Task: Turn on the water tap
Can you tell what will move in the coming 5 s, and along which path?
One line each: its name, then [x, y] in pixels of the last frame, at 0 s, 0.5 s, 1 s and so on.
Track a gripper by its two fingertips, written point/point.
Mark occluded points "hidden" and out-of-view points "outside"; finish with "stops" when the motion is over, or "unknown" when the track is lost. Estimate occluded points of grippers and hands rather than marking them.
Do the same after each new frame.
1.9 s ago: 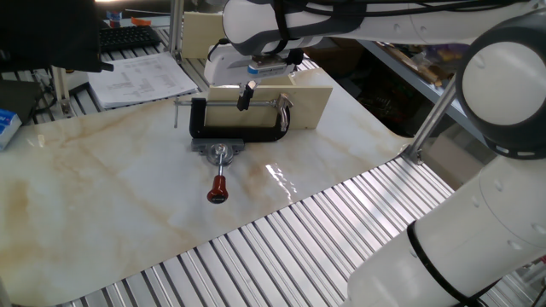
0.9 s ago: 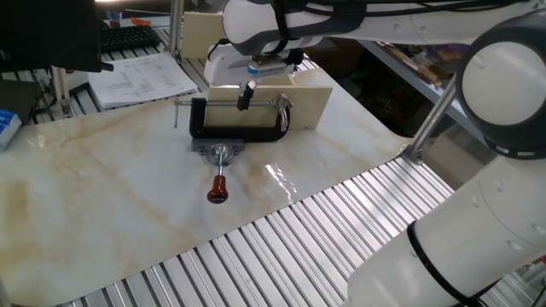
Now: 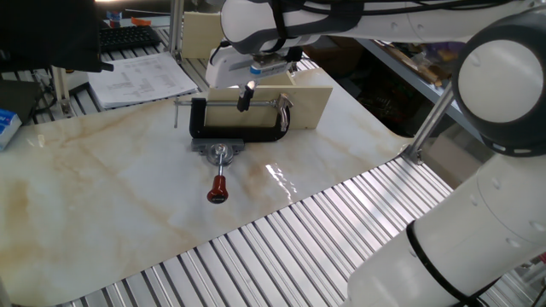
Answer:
gripper: [243, 109]/[243, 109] [242, 110]/[242, 110] [247, 112]/[247, 112] [247, 113]/[247, 113] [249, 113]/[249, 113] [253, 114]/[253, 114] [255, 113]/[255, 113] [258, 111]/[258, 111] [260, 107]/[260, 107] [257, 109]/[257, 109] [254, 117]/[254, 117]

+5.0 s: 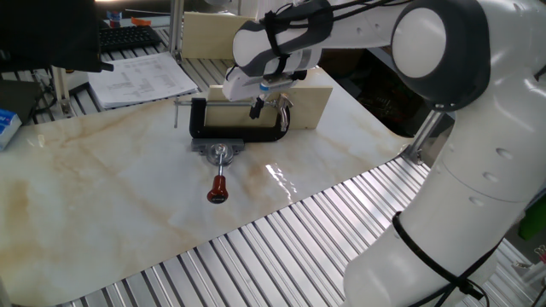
gripper: [254, 117]/[254, 117] [253, 117]/[253, 117] [251, 117]/[251, 117] [251, 117]/[251, 117] [251, 117]/[251, 117] [256, 116]/[256, 116] [257, 116]/[257, 116] [257, 113]/[257, 113] [257, 111]/[257, 111] [261, 111]/[261, 111] [272, 108]/[272, 108]

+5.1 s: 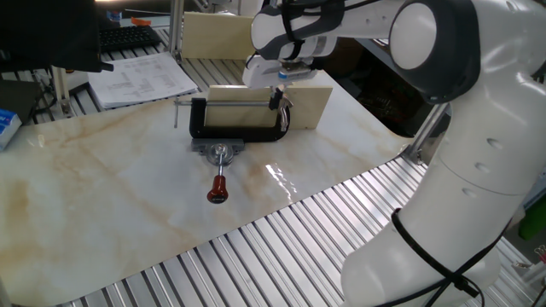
gripper: [272, 108]/[272, 108] [280, 110]/[280, 110] [285, 110]/[285, 110] [286, 110]/[286, 110] [288, 110]/[288, 110] [289, 109]/[289, 109] [291, 108]/[291, 108] [291, 108]/[291, 108] [294, 107]/[294, 107] stops

